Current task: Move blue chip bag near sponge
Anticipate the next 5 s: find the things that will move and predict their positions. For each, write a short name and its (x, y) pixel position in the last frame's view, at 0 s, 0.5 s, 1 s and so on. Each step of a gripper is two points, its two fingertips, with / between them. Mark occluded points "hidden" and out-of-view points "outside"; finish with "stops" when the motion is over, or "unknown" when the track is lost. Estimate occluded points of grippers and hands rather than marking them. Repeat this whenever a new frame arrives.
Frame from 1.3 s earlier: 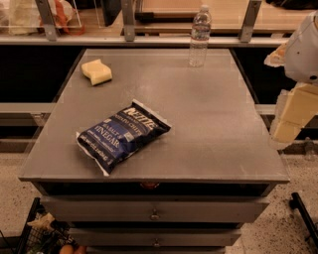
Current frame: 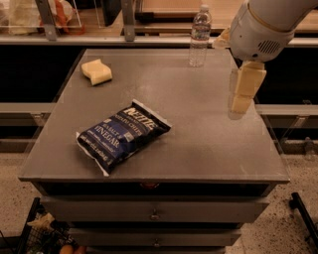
blue chip bag: (123, 136) (123, 136) (123, 136) (123, 136) (123, 136) (123, 136) (121, 135) (117, 134) (115, 130) (123, 117) (126, 107)
robot gripper: (213, 46)/(235, 117) (170, 40)/(203, 115) (126, 33)/(172, 112) (94, 29)/(150, 110) (88, 38)/(148, 117) (85, 72)/(146, 138) (86, 99)/(136, 148) (90, 121)/(121, 152) (94, 127)/(111, 142) (103, 111)/(115, 127) (106, 100)/(118, 115)

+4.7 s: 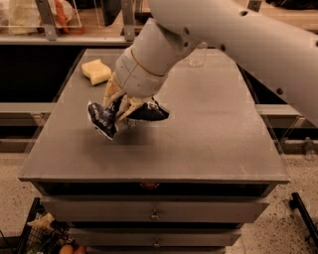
blue chip bag: (125, 113) (126, 104) (127, 94) (128, 85) (125, 74) (121, 66) (119, 62) (121, 59) (122, 57) (122, 59) (125, 68)
robot gripper: (105, 106)/(117, 122) (106, 97)/(118, 111) (107, 87)/(120, 101) (108, 78)/(121, 92) (106, 67)/(117, 81) (103, 58)/(113, 72) (101, 55)/(110, 68) (104, 52)/(113, 65) (106, 51)/(114, 63) (101, 44)/(115, 66) (90, 25)/(123, 78)

